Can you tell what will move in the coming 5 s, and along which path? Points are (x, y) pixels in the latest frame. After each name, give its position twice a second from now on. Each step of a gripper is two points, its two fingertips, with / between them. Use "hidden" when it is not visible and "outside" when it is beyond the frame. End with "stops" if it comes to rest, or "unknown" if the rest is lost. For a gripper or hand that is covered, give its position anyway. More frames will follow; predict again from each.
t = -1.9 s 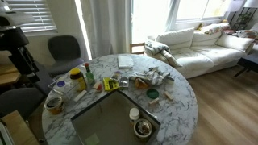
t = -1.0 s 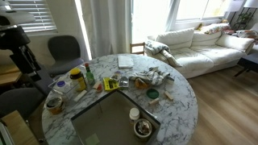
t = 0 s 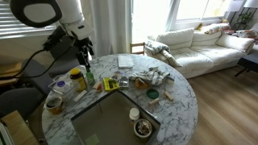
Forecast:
gripper: (89, 67)/(92, 56) (99, 75)/(102, 63) (99, 74)/(102, 63) (104, 78)/(107, 67) (113, 81)/(113, 72) (116, 81)/(115, 71) (121, 81)/(118, 72) (126, 84)/(120, 76) (128, 87)/(122, 80) (129, 88)/(124, 82) (128, 87)/(126, 84)

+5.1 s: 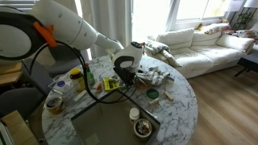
clear square dispenser bottle: (124, 82) (123, 82) (123, 81) (122, 80) (122, 79) (122, 77) (124, 78) stops
gripper: (128, 87)/(127, 85) (126, 84)/(126, 84) (124, 81)/(124, 80) (127, 80)/(127, 80) (124, 74)/(124, 74) (127, 74)/(127, 74) (128, 77)/(128, 77) (127, 79)/(129, 78) (127, 79)/(133, 74) (124, 73)/(131, 64) (122, 72)/(129, 63)

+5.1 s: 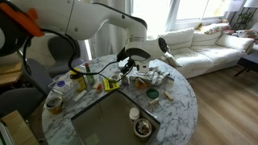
gripper: (122, 72)/(128, 63) (115, 72)/(118, 63) (115, 77)/(117, 68) (116, 79)/(118, 70) (116, 80)/(118, 71) (114, 82)/(115, 73) (113, 84)/(114, 75) (114, 82)/(114, 78) (114, 81)/(115, 78) (113, 77)/(113, 74) (109, 74)/(109, 71)

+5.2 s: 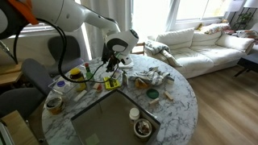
gripper: (107, 73)/(108, 69) (108, 78)/(109, 70) (114, 81)/(114, 75) (116, 82)/(117, 76) (119, 81)/(119, 72) (125, 79)/(125, 69) (127, 81)/(126, 72) (131, 82)/(129, 74) (134, 82)/(131, 74) (136, 80)/(134, 74) (134, 79)/(134, 78)

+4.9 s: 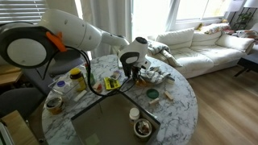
clear square dispenser bottle: (125, 80) (125, 80) (124, 79) (123, 79) (123, 79) (123, 78) (123, 78) (122, 75) (120, 72) (122, 75) (124, 75)
gripper: (134, 80)/(134, 77) (133, 78)/(133, 77) (130, 77)/(130, 77) (127, 76)/(127, 76) (127, 75)/(127, 75) (128, 70)/(127, 70) (126, 69)/(125, 69) (124, 70)/(123, 70) (123, 72)/(123, 72) (124, 75)/(123, 75) (125, 76)/(124, 76)

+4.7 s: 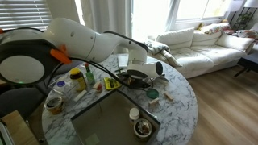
gripper: (124, 77)/(124, 77) (127, 74)/(126, 74) (129, 74)/(127, 74) (133, 75)/(125, 74) (135, 76)/(125, 75) (137, 71)/(127, 69) (142, 62)/(131, 60) (142, 62)/(131, 59) (139, 56)/(128, 52) (130, 56)/(121, 47) (120, 62)/(114, 51)

